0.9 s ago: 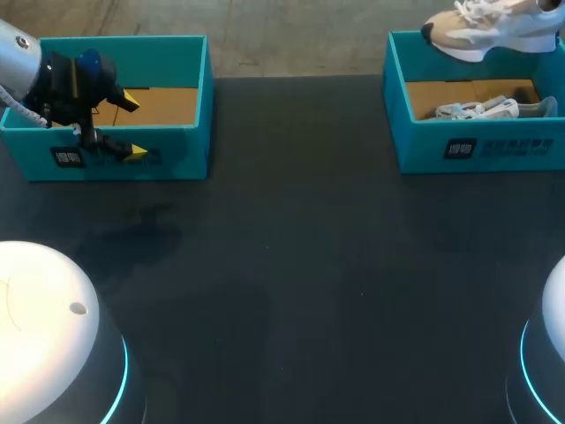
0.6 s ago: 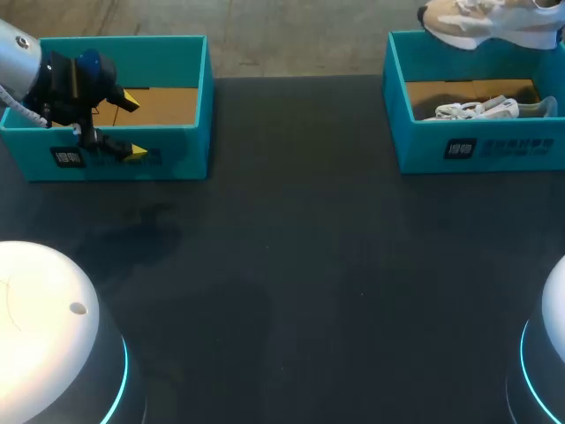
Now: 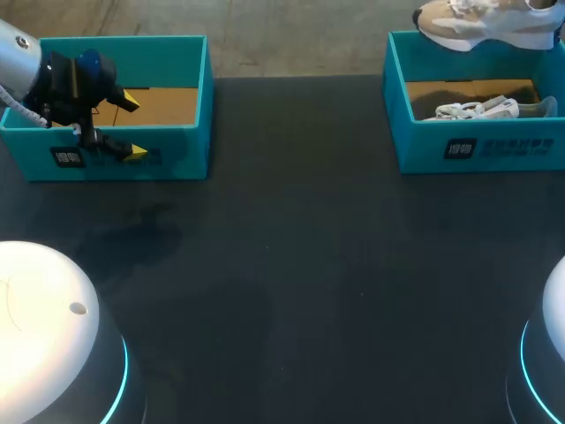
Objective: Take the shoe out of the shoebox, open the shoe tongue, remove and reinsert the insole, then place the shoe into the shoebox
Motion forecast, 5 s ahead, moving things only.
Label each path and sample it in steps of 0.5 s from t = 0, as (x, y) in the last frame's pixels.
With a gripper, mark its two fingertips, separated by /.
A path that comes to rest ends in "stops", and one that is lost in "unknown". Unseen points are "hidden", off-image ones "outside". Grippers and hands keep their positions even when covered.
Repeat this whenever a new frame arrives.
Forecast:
beige and white sneaker: (492, 19) (492, 29) (490, 47) (488, 55) (487, 63) (486, 69) (485, 66) (484, 64) (482, 69) (481, 75) (479, 80)
robot's right gripper: (563, 18)/outside (562, 25)/outside (560, 42)/outside (555, 52)/(562, 51) (552, 62)/(559, 61) (554, 66)/(561, 65) (552, 60)/(559, 59) (549, 57)/(556, 57) (547, 62)/(554, 61) (545, 69)/(551, 68) (541, 74)/(548, 74)

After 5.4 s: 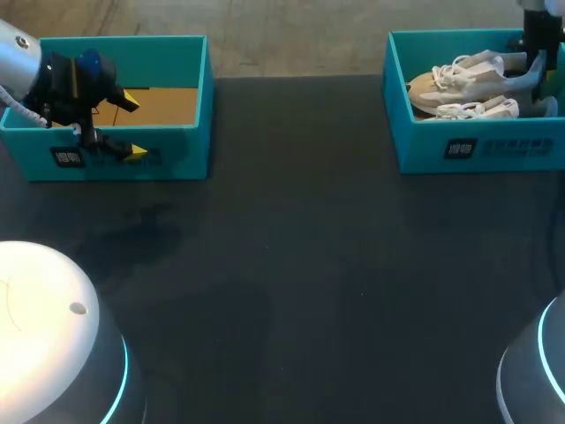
robot's left gripper: (135, 111)/(142, 151) (135, 111)/(142, 151) (135, 111)/(142, 151) (135, 111)/(142, 151) (135, 111)/(142, 151) (135, 111)/(142, 151) (134, 104)/(146, 140) (134, 77)/(164, 99) (124, 74)/(167, 79) (114, 89)/(161, 81) (118, 92)/(164, 82)
robot's right gripper: (538, 79)/(545, 78) (537, 84)/(543, 84) (536, 87)/(543, 86) (530, 80)/(547, 79) (519, 73)/(554, 72) (506, 62)/(548, 58) (502, 68)/(545, 62) (498, 70)/(542, 64) (497, 74)/(544, 67) (496, 88)/(545, 82) (498, 98)/(549, 99)

